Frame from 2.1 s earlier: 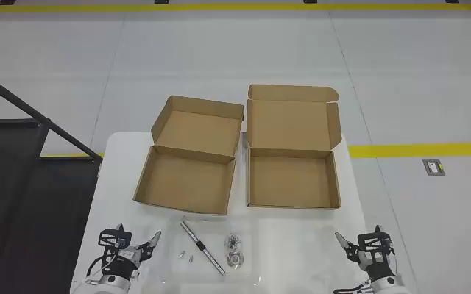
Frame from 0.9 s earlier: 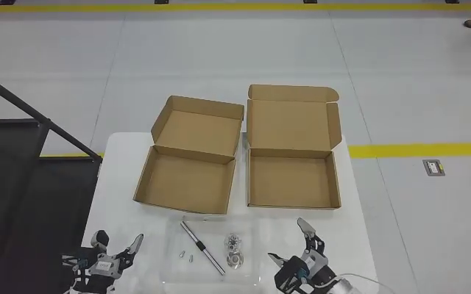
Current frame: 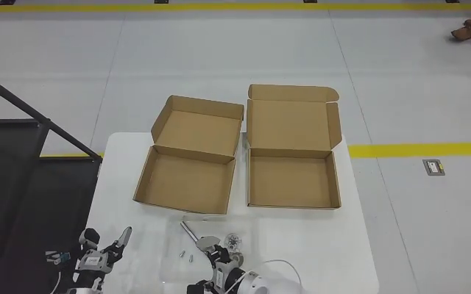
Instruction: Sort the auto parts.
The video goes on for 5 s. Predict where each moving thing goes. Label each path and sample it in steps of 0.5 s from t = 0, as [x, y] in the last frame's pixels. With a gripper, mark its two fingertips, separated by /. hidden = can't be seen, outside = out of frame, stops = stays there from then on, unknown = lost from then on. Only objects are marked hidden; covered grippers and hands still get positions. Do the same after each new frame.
silver cylindrical hub: [233, 242] [233, 242] [233, 242] [225, 236] [218, 214] [244, 178] [275, 159] [279, 171] stops
robot's right gripper: [198, 286]/[203, 235] [209, 274]/[221, 225] [222, 259]/[234, 222] [215, 247]/[222, 227] [207, 238]/[217, 215] [236, 161]/[254, 152] [265, 162]/[281, 157] [264, 170]/[289, 164] [238, 187]/[277, 168] [225, 238]/[256, 200] [224, 255]/[245, 215]

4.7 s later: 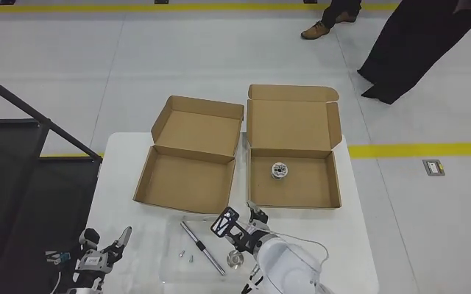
round metal flange: [235, 259] hidden hidden hidden hidden hidden hidden hidden [233, 208] [248, 185] hidden
robot's right gripper: [224, 240]/[254, 201] [227, 259]/[241, 226] [231, 262]/[237, 241] [233, 267]/[237, 248] [232, 264]/[236, 246] [234, 268]/[237, 250] [234, 267]/[237, 250] [226, 251]/[228, 245] [222, 209]/[226, 204] [232, 198]/[236, 194] [297, 164]/[302, 164]

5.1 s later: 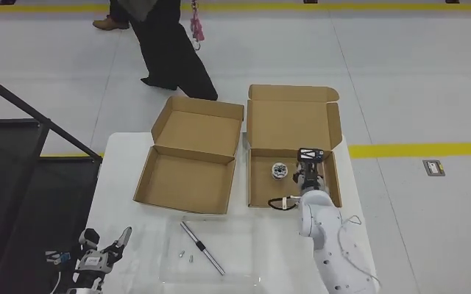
robot's left gripper: [88, 231]/[132, 229] [88, 230]/[132, 229] [88, 230]/[132, 229] [91, 228]/[136, 229] [99, 213]/[151, 237] [100, 210]/[154, 235] [128, 198]/[159, 237] [162, 199]/[159, 245] [198, 221]/[181, 264] [214, 236]/[180, 266] [219, 236]/[189, 270]
robot's right gripper: [301, 165]/[306, 165] [305, 177]/[310, 176] [299, 178]/[315, 177] [283, 167]/[321, 165] [260, 189]/[292, 167] [256, 199]/[286, 169] [256, 199]/[286, 169] [285, 212]/[320, 179] stops

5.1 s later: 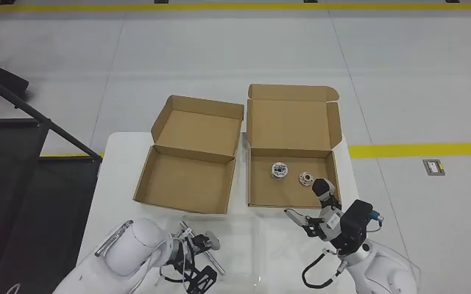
metal rod with black band: [202, 248] [202, 248] [202, 248] [202, 248] [202, 248] [202, 248] [203, 246] [204, 244] [205, 242] [198, 233] [184, 214]
robot's left gripper: [221, 238]/[189, 271] [219, 237]/[187, 268] [215, 229]/[187, 258] [221, 231]/[191, 261] [223, 230]/[193, 261] [217, 240]/[198, 258] [214, 242]/[199, 256] [209, 246]/[202, 253] [209, 242]/[208, 243] [206, 238]/[205, 239] [193, 219]/[192, 220]

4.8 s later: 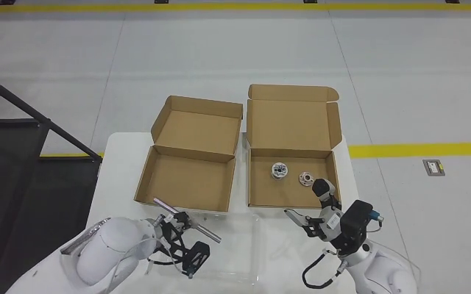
metal rod with black band: [187, 220] [181, 206] [171, 188] [170, 180] [181, 180] [191, 179] [191, 184] stops
robot's left gripper: [194, 221]/[193, 223] [191, 218]/[191, 219] [174, 181]/[173, 182] [175, 182]/[175, 183] [189, 179]/[188, 180] [197, 177]/[194, 181] [201, 165]/[194, 180] [214, 186]/[189, 214] [218, 202]/[185, 235] [218, 221]/[186, 255] [214, 223]/[183, 258]

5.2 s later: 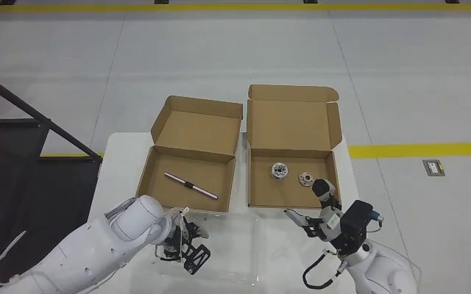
robot's left gripper: [209, 229]/[177, 263] [198, 239]/[175, 261] [200, 241]/[179, 260] [198, 248]/[181, 261] [200, 251]/[186, 260] [196, 254]/[191, 257] [206, 236]/[205, 237] [206, 229]/[206, 230] [208, 229]/[208, 230] [214, 222]/[213, 223] [208, 189]/[208, 189]

